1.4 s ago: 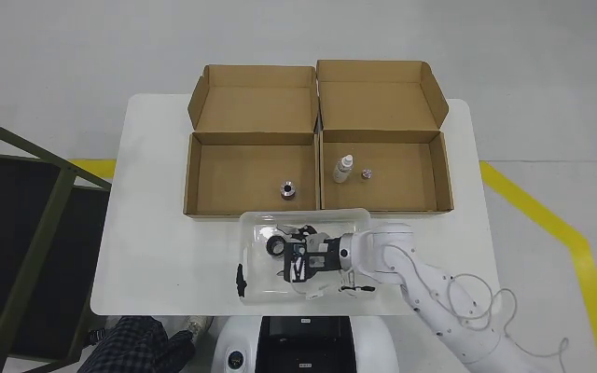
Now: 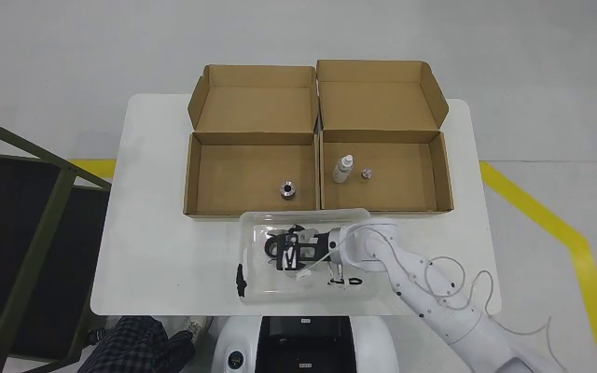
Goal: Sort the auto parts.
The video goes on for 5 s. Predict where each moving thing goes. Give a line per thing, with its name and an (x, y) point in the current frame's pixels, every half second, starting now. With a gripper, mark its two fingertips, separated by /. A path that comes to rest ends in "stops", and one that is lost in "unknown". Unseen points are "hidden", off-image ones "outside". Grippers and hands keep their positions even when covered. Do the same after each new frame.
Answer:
dark metal cylindrical sleeve: (275, 246) (283, 235) (290, 223) (298, 212) (309, 199) (320, 187) (313, 187) (303, 190) (295, 184) (292, 168) (290, 159)
robot's right gripper: (270, 261)/(270, 235) (271, 257)/(272, 229) (278, 247)/(281, 216) (289, 228)/(295, 195) (299, 215)/(307, 180) (310, 203)/(321, 165) (312, 200)/(324, 162) (297, 205)/(306, 170) (283, 200)/(291, 170) (284, 178)/(294, 153) (280, 169)/(290, 146)

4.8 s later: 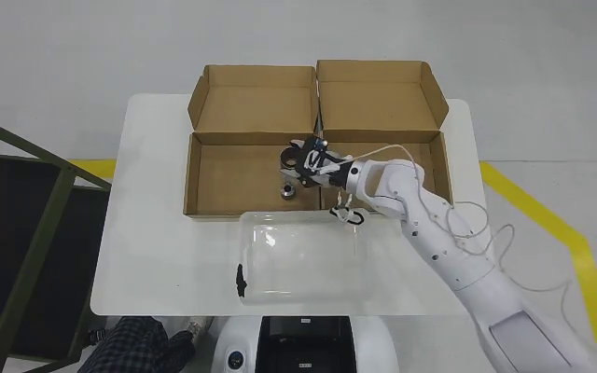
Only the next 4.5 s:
robot's right gripper: (281, 170)/(291, 147) (280, 168)/(290, 146) (280, 169)/(290, 147) (279, 173)/(290, 149) (273, 176)/(292, 134) (281, 187)/(308, 129) (321, 194)/(355, 133) (365, 197)/(409, 142) (422, 199)/(478, 156) (444, 209)/(502, 169)

